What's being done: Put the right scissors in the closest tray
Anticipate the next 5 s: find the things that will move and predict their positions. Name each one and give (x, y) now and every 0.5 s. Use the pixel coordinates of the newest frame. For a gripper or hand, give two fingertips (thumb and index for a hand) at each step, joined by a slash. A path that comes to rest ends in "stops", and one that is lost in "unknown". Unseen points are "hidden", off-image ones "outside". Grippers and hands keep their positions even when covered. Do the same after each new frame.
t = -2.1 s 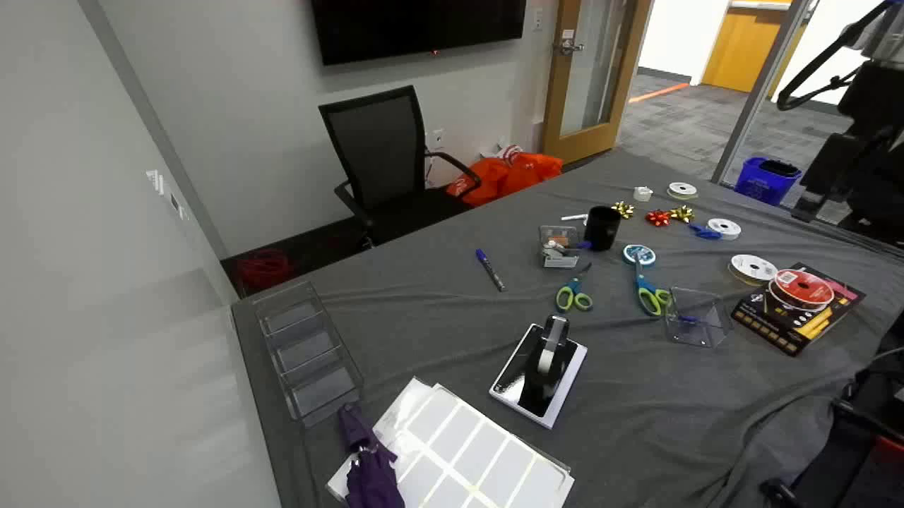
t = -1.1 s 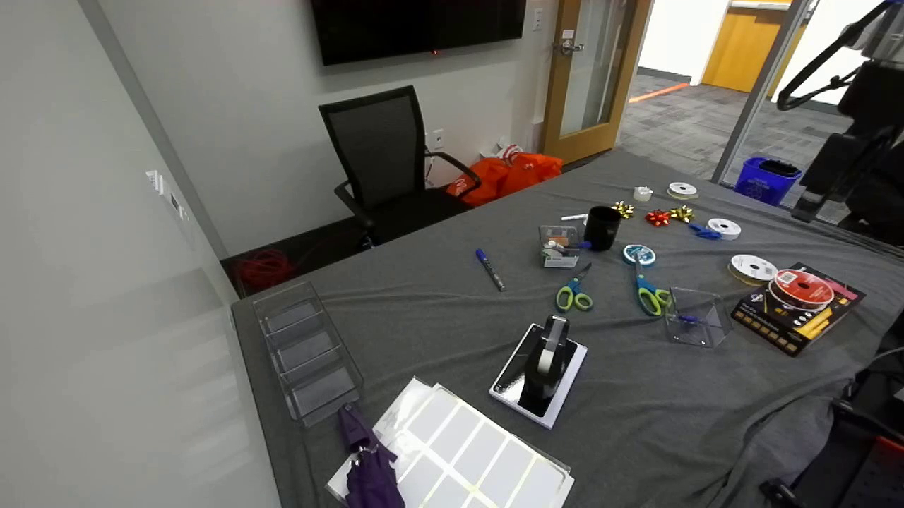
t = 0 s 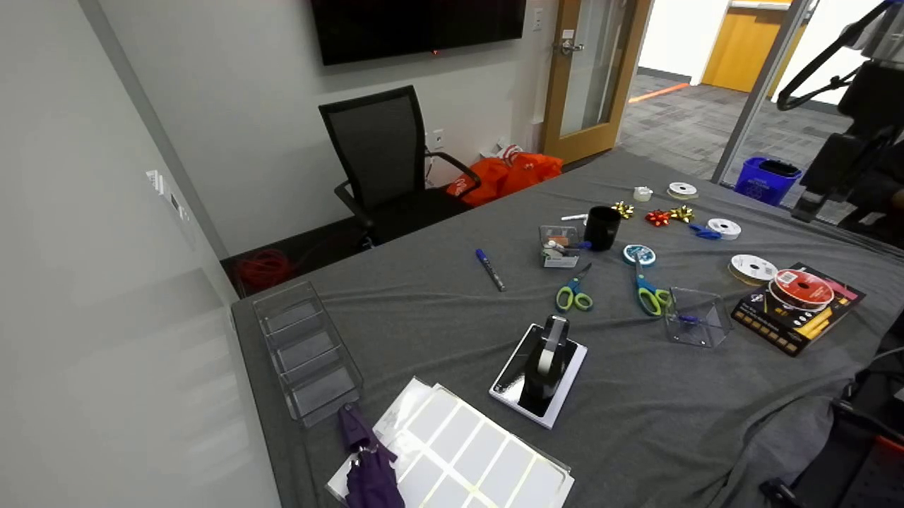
operator's hand: outside outside outside (872, 182)/(856, 192) outside outside outside outside outside (851, 193)/(839, 203) (848, 196)/(835, 204)
gripper: (831, 195)/(803, 214) (830, 195)/(801, 214) (805, 195)/(761, 202) (763, 203)/(714, 201) (717, 218)/(671, 214) (687, 216)/(645, 216) (681, 214)/(640, 214) (683, 233)/(643, 234) (673, 261)/(635, 261) (663, 280)/(626, 277) (659, 283)/(623, 280)

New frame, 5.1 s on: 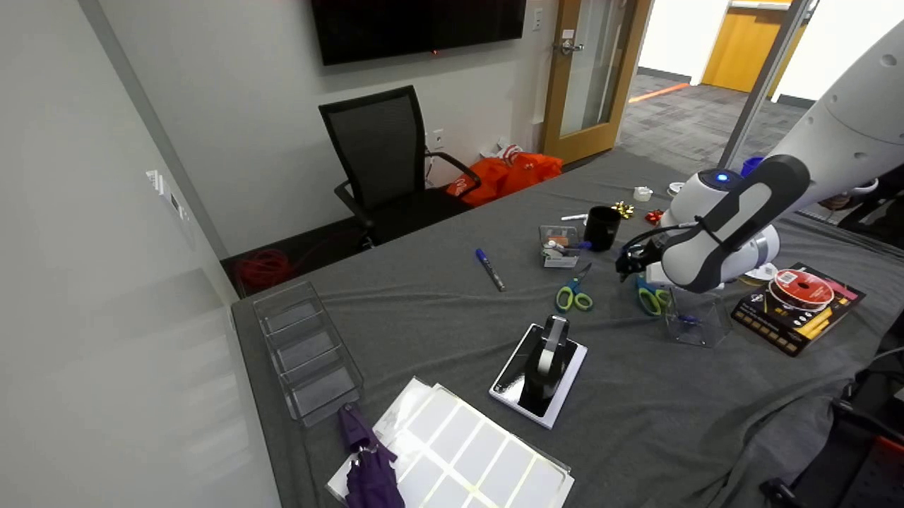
large blue and green scissors: (650, 294) (650, 294) (652, 294) (658, 290) (667, 280) (675, 275) (681, 281) (707, 289) (748, 297) (743, 314) (737, 317)
operator's hand: (847, 196)/(835, 205) (842, 197)/(830, 206) (846, 196)/(835, 205) outside outside (873, 150)/(857, 159) (889, 146)/(876, 156) (898, 144)/(887, 153) (889, 148)/(876, 158) (876, 167)/(862, 174) (880, 169)/(865, 177)
gripper: (659, 282)/(623, 279) (656, 277)/(631, 277) (643, 275)/(635, 275) (645, 273)/(638, 273) (654, 261)/(647, 261) (664, 260)/(655, 259) (662, 260)/(654, 260) (686, 287)/(677, 286) (727, 295)/(716, 294) (722, 314)/(711, 313) (706, 322)/(696, 321)

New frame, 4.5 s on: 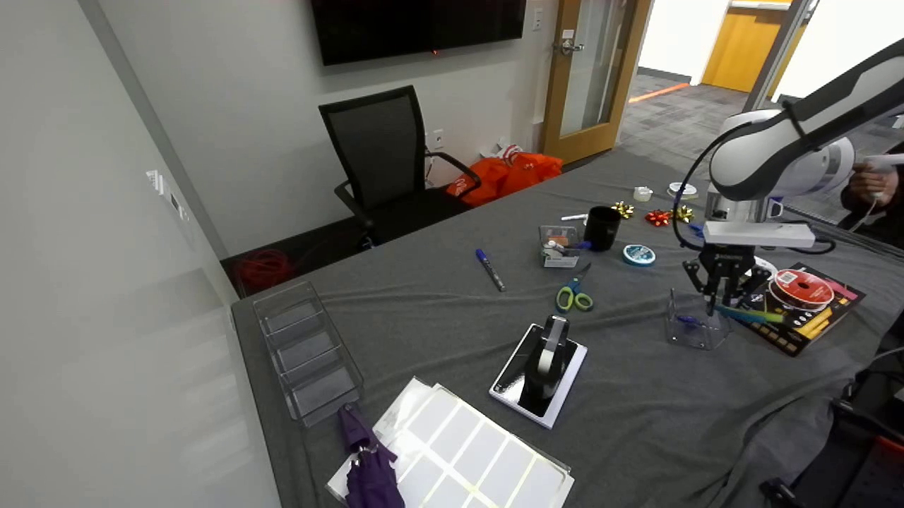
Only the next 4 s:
large blue and green scissors: (743, 313) (737, 317) (732, 320) (727, 323) (725, 319) (728, 317) (736, 322) stops
small purple clip: (688, 322) (684, 317) (680, 312) (676, 306) stops
operator's hand: (876, 167)/(862, 174) (879, 169)/(865, 177) (883, 172)/(869, 180) (887, 171)/(873, 180) (895, 162)/(881, 172) (899, 159)/(886, 169) (901, 157)/(888, 167) outside outside
gripper: (723, 313)/(712, 312) (707, 322)/(696, 321) (708, 321)/(698, 321) (709, 319)/(698, 318) (713, 310)/(685, 310) (714, 308)/(689, 308) (706, 312)/(704, 312) (709, 298)/(702, 298) (714, 274)/(707, 274)

